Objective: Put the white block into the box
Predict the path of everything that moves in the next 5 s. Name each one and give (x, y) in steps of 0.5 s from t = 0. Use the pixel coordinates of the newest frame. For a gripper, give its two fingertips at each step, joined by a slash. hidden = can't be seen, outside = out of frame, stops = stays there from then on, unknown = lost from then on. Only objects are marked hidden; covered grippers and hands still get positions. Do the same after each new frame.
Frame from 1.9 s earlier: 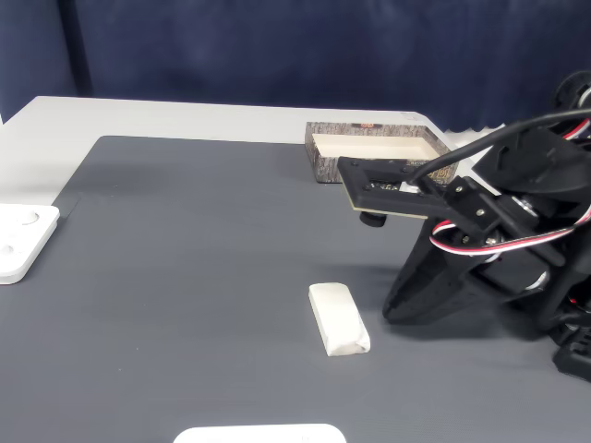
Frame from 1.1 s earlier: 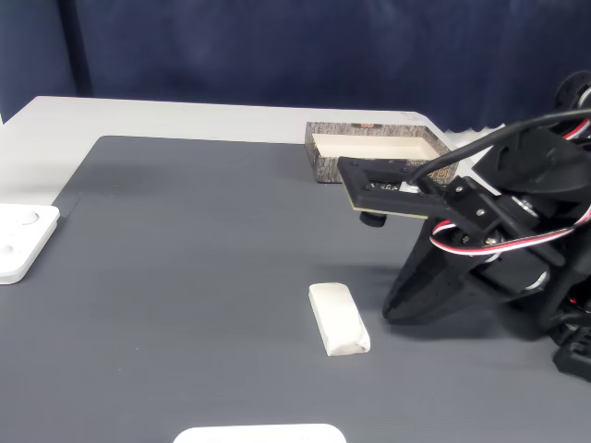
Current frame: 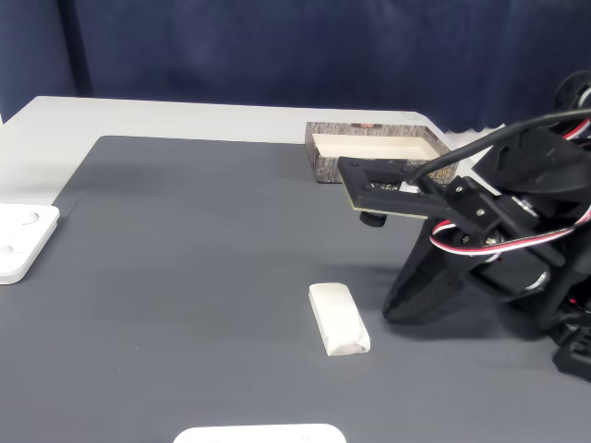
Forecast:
gripper: (396, 323)/(396, 322) (396, 323)/(396, 322) (402, 296)/(401, 296) (373, 279)/(373, 278) (343, 301)/(343, 300) (326, 297)/(327, 297) (332, 292)/(332, 291) (325, 280)/(329, 281) (316, 281)/(376, 302) (305, 287)/(378, 311) (304, 299)/(365, 313)

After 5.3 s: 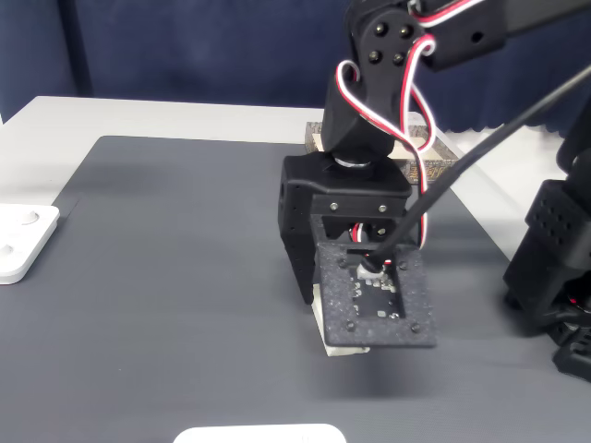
white block: (339, 319) (339, 319) hidden (339, 319) (339, 319) (335, 295) (331, 264) (319, 198) (346, 143) (371, 123) (376, 121)
gripper: (304, 299)/(359, 311) (303, 303)/(351, 313) (307, 310)/(356, 318) (309, 311)/(341, 316) (314, 312)/(337, 315) (313, 309)/(337, 311) (313, 253)/(336, 255) (306, 181)/(325, 188) (340, 118)/(352, 127) (365, 105)/(373, 113) (368, 103)/(378, 111)

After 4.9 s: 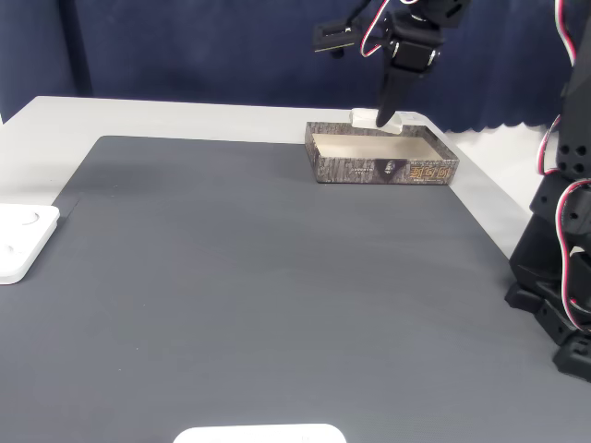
white block: (376, 121) (370, 135) (365, 148) (365, 151) (364, 154) (364, 157) (364, 157) (364, 157) (364, 157) hidden hidden
gripper: (368, 103)/(378, 111) (360, 123)/(370, 130) (356, 135)/(366, 142) (358, 136)/(368, 143) (355, 138)/(369, 148) (352, 131)/(375, 151) (348, 79)/(373, 99) (328, 112)/(344, 117) (318, 185)/(319, 185) (361, 310)/(360, 310) (396, 302)/(396, 301)

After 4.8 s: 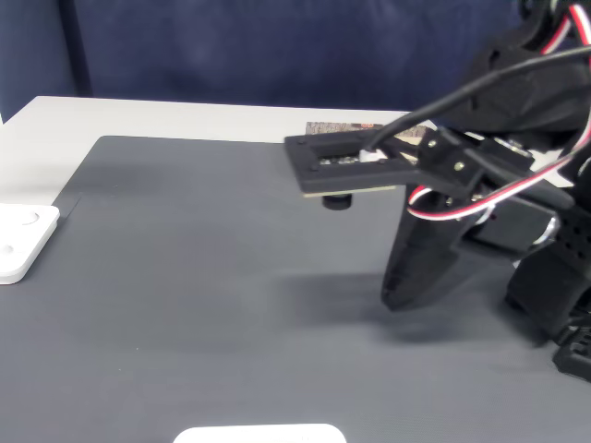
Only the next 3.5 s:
gripper: (398, 314)/(397, 314) (386, 293)/(386, 292) (381, 302)/(381, 302) (386, 317)/(386, 316) (396, 321)/(396, 321) stops

